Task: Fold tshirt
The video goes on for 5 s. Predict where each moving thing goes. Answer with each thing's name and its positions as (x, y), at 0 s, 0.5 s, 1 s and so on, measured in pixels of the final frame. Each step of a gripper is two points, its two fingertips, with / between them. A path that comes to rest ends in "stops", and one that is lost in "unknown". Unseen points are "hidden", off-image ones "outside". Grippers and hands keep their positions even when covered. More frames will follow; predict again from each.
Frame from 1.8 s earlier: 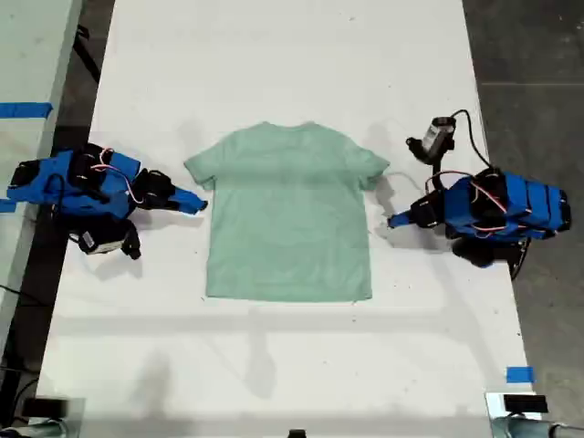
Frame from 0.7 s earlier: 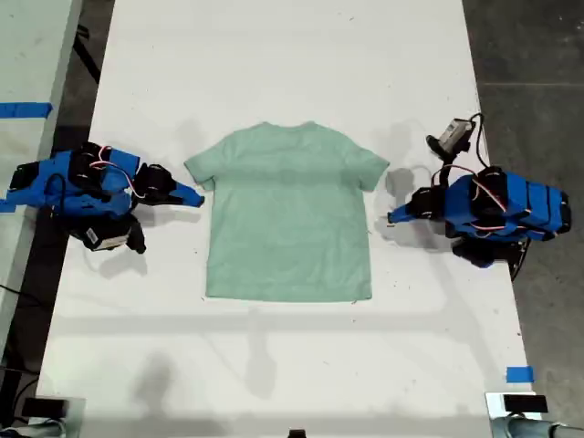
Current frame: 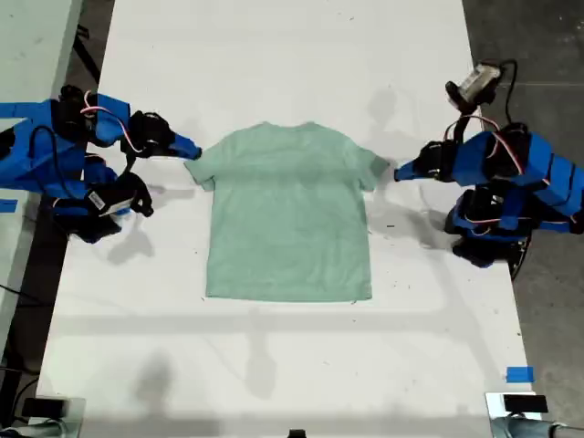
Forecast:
mint green t-shirt: (288, 209) (288, 209) (288, 209) (288, 209) (296, 206) (306, 203) (303, 207) (301, 209) (301, 209) (298, 207) (291, 204)
robot's left gripper: (199, 158)/(199, 158) (187, 111)/(189, 111) (184, 114)/(208, 110) (186, 123)/(212, 120) (189, 126)/(215, 122) (189, 126)/(215, 122) (191, 128)/(217, 125) (193, 130)/(219, 126) (185, 127)/(210, 124) (194, 137)/(220, 138) (210, 154)/(234, 157)
robot's right gripper: (397, 175)/(397, 175) (405, 136)/(401, 136) (411, 135)/(385, 139) (402, 157)/(378, 162) (393, 159)/(378, 163) (399, 157)/(398, 157) (337, 158)/(336, 159) (326, 169)/(305, 177) (391, 129)/(374, 133) (411, 148)/(397, 150) (419, 153)/(406, 155)

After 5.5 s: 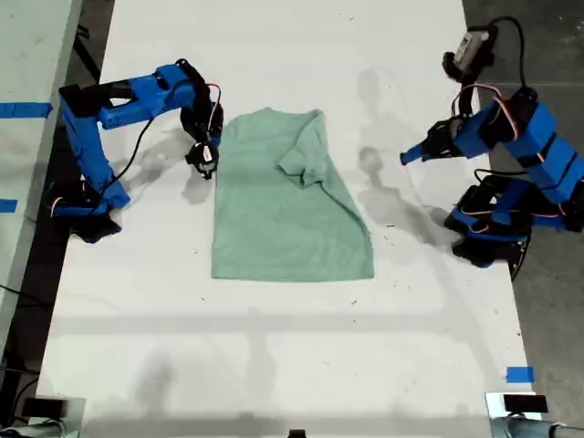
robot's left gripper: (210, 147)/(211, 147) (217, 118)/(218, 118) (264, 142)/(269, 143) (271, 118)/(291, 120) (235, 171)/(247, 172) (222, 187)/(229, 187) (222, 187)/(228, 187) (221, 187)/(227, 187) (220, 187)/(226, 188) (216, 187)/(222, 187) (210, 200)/(219, 201)
robot's right gripper: (421, 156)/(409, 157) (421, 157)/(408, 158) (420, 160)/(407, 161) (408, 167)/(396, 168) (378, 195)/(360, 203) (364, 222)/(346, 231) (365, 226)/(351, 231) (365, 234)/(364, 234) (364, 222)/(363, 222) (322, 245)/(315, 247) (342, 225)/(323, 234)

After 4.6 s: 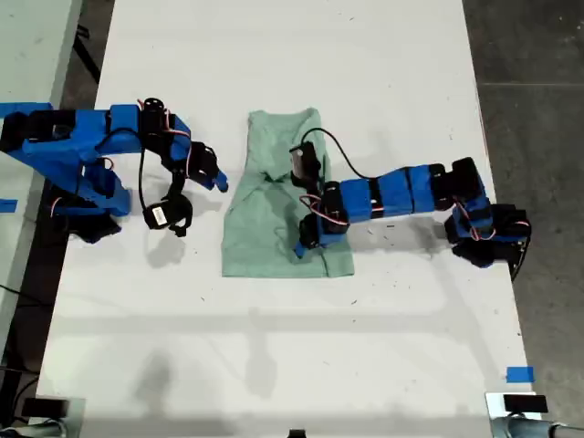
robot's left gripper: (215, 187)/(221, 187) (209, 209)/(219, 210) (206, 225)/(234, 231) (218, 234)/(232, 238) (218, 235)/(218, 235) (237, 226)/(238, 226) (259, 233)/(275, 237) (236, 207)/(259, 211) (222, 248)/(241, 248) (226, 258)/(246, 260) (224, 262)/(242, 265)
robot's right gripper: (321, 244)/(305, 250) (347, 219)/(328, 228) (355, 217)/(336, 227) (363, 216)/(344, 225) (370, 217)/(352, 224) (368, 217)/(351, 224) (364, 220)/(347, 226) (363, 222)/(346, 229) (339, 247)/(319, 257) (338, 260)/(315, 271) (330, 264)/(312, 272)

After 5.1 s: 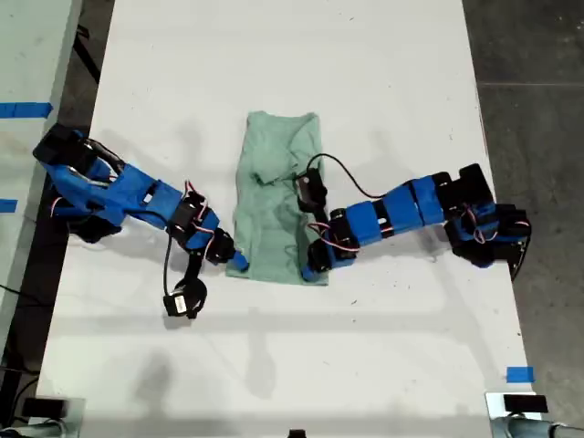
mint green t-shirt: (280, 201) (280, 201) (280, 213) (280, 216) (281, 204) (282, 189) (283, 183) stops
robot's left gripper: (222, 264)/(240, 267) (234, 271)/(240, 272) (234, 275)/(235, 276) (233, 284)/(234, 284) (239, 216)/(239, 216) (243, 170)/(243, 171) (234, 116)/(258, 112) (209, 90)/(229, 85) (200, 131)/(200, 131) (196, 196)/(196, 196) (199, 198)/(199, 198)
robot's right gripper: (330, 264)/(312, 272) (328, 264)/(311, 272) (326, 267)/(325, 268) (320, 281)/(319, 282) (319, 225)/(318, 225) (321, 186)/(320, 187) (341, 134)/(321, 136) (396, 117)/(379, 118) (409, 158)/(409, 158) (409, 203)/(408, 203) (366, 201)/(366, 201)

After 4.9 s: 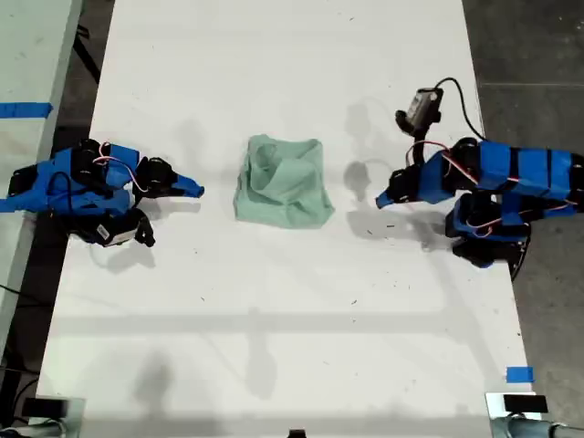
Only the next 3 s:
mint green t-shirt: (283, 183) (283, 179) (283, 175) stops
robot's right gripper: (383, 202)/(383, 202) (291, 222)/(291, 222) (280, 221)/(280, 221) (314, 98)/(314, 98) (349, 107)/(349, 107) (397, 203)/(397, 203) (395, 223)/(393, 223)

